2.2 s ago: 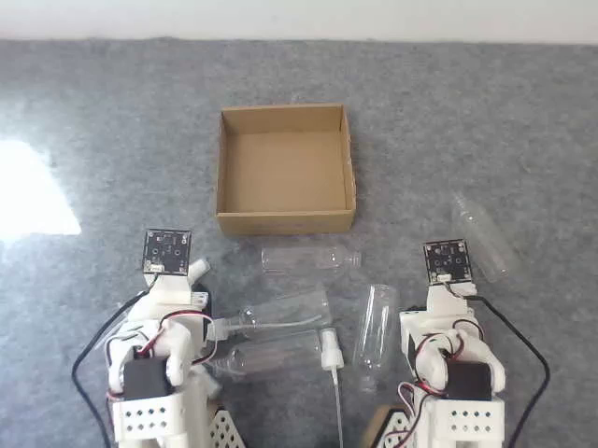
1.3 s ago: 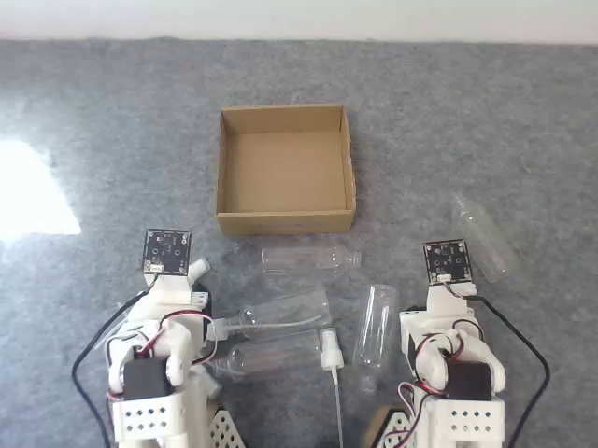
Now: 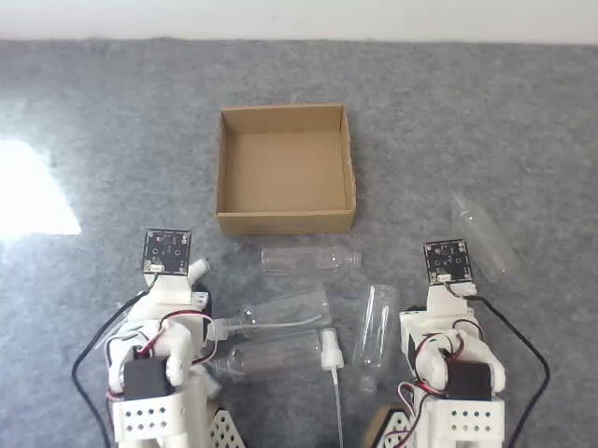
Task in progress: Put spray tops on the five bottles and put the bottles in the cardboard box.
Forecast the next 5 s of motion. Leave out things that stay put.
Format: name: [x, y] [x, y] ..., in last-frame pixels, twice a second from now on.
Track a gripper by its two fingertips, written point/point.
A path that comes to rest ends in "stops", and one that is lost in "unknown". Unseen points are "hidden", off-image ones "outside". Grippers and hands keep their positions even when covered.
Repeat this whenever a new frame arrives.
right gripper: [426, 309]/[435, 308] [426, 309]/[435, 308] [426, 309]/[435, 308] [435, 307]/[445, 307] [447, 304]/[456, 305] [459, 296]/[468, 297] [472, 267]/[481, 270] [485, 248]/[493, 251] [484, 236]/[493, 239] [483, 236]/[495, 238] [479, 235]/[498, 233]

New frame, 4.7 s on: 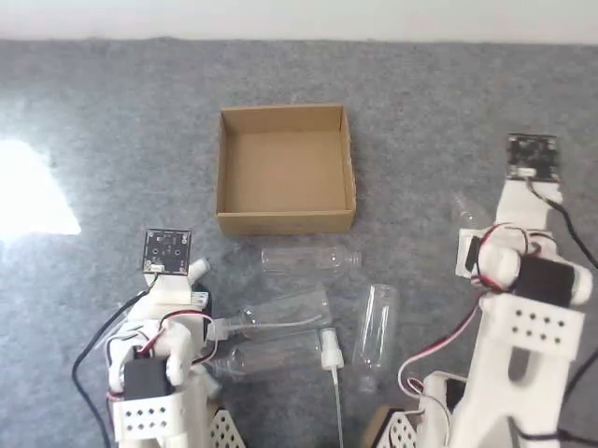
right gripper: [482, 239]/[496, 240] [477, 232]/[499, 229] [461, 224]/[499, 213] [450, 227]/[498, 208] [445, 231]/[496, 209] [440, 236]/[494, 209] [438, 244]/[491, 208] [439, 248]/[491, 207] [442, 252]/[494, 209] [453, 259]/[505, 220] [450, 256]/[505, 224]

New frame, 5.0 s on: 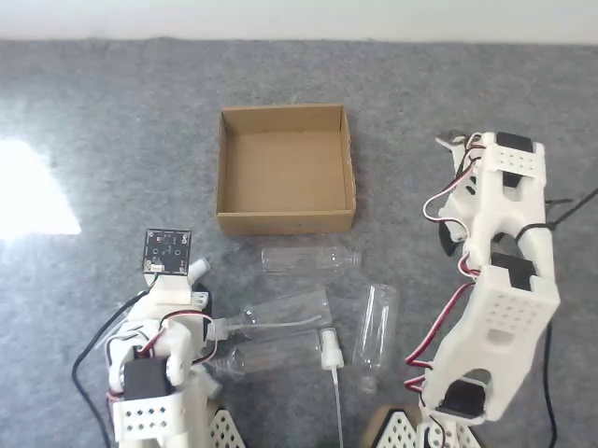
clear plastic bottle: [486, 240] [473, 241] [458, 240] [451, 238] [446, 237] [445, 236] [444, 236] [443, 237] [438, 241] [434, 245] [430, 244]
right gripper: [450, 256]/[505, 224] [428, 254]/[482, 224] [418, 253]/[469, 220] [413, 256]/[462, 221] [409, 257]/[456, 221] [410, 252]/[453, 215] [411, 256]/[450, 217] [409, 258]/[446, 220] [405, 263]/[442, 226] [401, 269]/[438, 232] [398, 268]/[435, 231]

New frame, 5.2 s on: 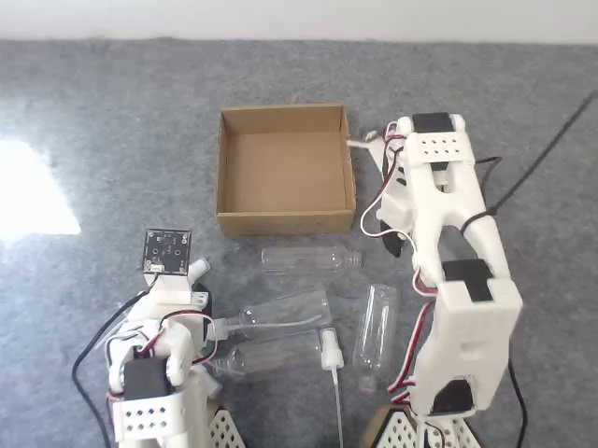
clear plastic bottle: [432, 235] [426, 257] [410, 249] [404, 242] [400, 237] [408, 243] [422, 242] stops
left gripper: [181, 298]/[191, 298] [181, 298]/[191, 298] [181, 298]/[191, 298] [181, 298]/[191, 298] [181, 298]/[191, 298] [181, 298]/[191, 298] [181, 298]/[191, 298] [172, 271]/[188, 271] [158, 243]/[180, 245] [143, 238]/[170, 246] [138, 250]/[170, 269]
right gripper: [397, 257]/[435, 220] [391, 261]/[431, 228] [377, 247]/[421, 220] [369, 234]/[414, 209] [364, 223]/[409, 201] [370, 219]/[417, 203] [392, 211]/[441, 203] [397, 209]/[446, 203] stops

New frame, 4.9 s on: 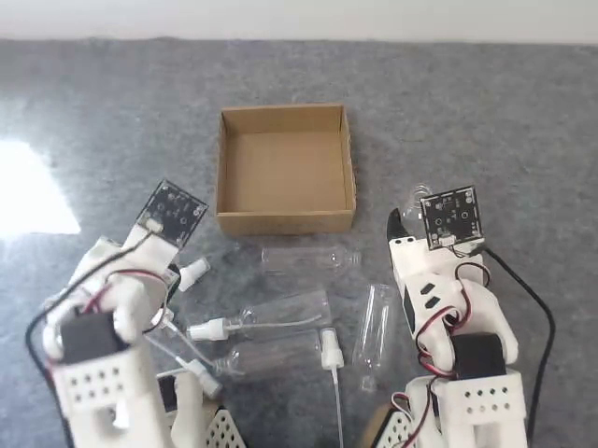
white spray top with tube: [174, 289] [174, 289] [174, 289] [174, 290] [176, 291] [177, 293] [177, 298] [178, 300] [181, 304] [180, 303] [172, 284]
white spray top with tube: [175, 329] [175, 329] [175, 329] [175, 330] [176, 331] [177, 333] [178, 337] [178, 341] stops
left gripper: [138, 247]/[169, 265] [141, 260]/[178, 285] [152, 264]/[190, 289] [157, 267]/[195, 293] [158, 266]/[196, 292] [159, 265]/[196, 292] [160, 270]/[196, 296] [162, 274]/[195, 299] [174, 284]/[196, 306] [182, 290]/[195, 305] [175, 274]/[187, 289]

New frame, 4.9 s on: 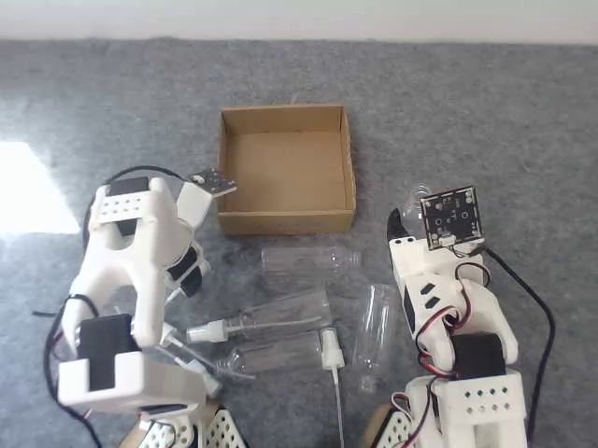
clear plastic bottle: [425, 241] [425, 241] [422, 242] [404, 241] [393, 239] [392, 236] [388, 230] [374, 230] [349, 243] [332, 253] [325, 256]
white spray top with tube: [176, 292] [162, 260] [152, 237] [156, 217] [173, 190] [202, 154] [197, 138] [181, 152] [184, 171] [187, 183] [191, 186]
left gripper: [178, 280]/[191, 296] [164, 257]/[178, 269] [157, 242]/[173, 252] [152, 213]/[172, 219] [163, 181]/[186, 182] [185, 147]/[214, 142] [178, 127]/[212, 119] [162, 145]/[199, 134] [160, 167]/[200, 155] [161, 181]/[202, 169] [166, 184]/[206, 173]
right gripper: [396, 208]/[446, 203] [396, 208]/[446, 203] [394, 209]/[443, 204] [375, 211]/[424, 204] [363, 211]/[411, 203] [362, 204]/[408, 198] [359, 199]/[405, 193] [341, 206]/[386, 195] [318, 228]/[358, 207] [300, 243]/[338, 215] [292, 247]/[327, 217]

